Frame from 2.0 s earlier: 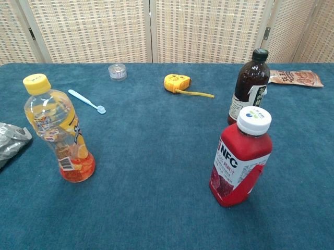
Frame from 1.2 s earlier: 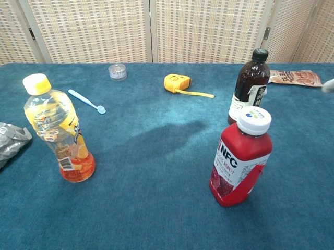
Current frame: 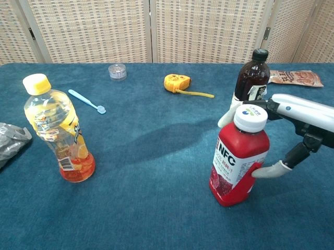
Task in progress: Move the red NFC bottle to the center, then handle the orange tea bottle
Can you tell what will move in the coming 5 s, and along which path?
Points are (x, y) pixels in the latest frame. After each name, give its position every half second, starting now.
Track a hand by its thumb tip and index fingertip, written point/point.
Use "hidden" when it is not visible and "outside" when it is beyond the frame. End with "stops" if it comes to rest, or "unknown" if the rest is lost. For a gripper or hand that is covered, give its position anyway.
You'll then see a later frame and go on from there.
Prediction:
red NFC juice bottle: (239, 156) (226, 132) (204, 105) (191, 102) (184, 109) (184, 115) stops
right robot hand: (253, 174)/(219, 124) (236, 149)/(218, 103) (212, 120)/(201, 80) (197, 115)/(188, 79) (189, 121)/(181, 86) (189, 128)/(178, 88) (193, 127)/(172, 69) (211, 115)/(183, 44) (294, 111)/(254, 30) outside outside

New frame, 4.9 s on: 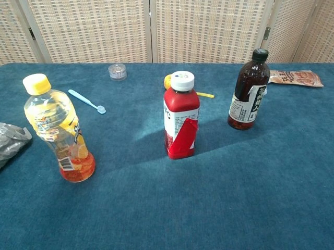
orange tea bottle with yellow cap: (59, 129) (59, 129) (59, 129) (60, 129) (61, 129) (66, 128) (62, 130) (60, 134) (61, 139) (60, 139) (57, 139)
left robot hand: outside (0, 130)/(7, 72) (25, 137)/(47, 77) (44, 139)/(69, 85) (58, 137)/(75, 102) (64, 137)/(78, 101) (61, 140)/(77, 103) (59, 144)/(76, 108) (59, 148)/(78, 112) (56, 147)/(78, 102) (42, 141)/(62, 78)

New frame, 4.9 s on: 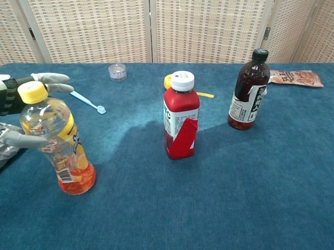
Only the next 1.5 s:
left robot hand: (46, 142)/(68, 79) (27, 137)/(35, 73) outside outside

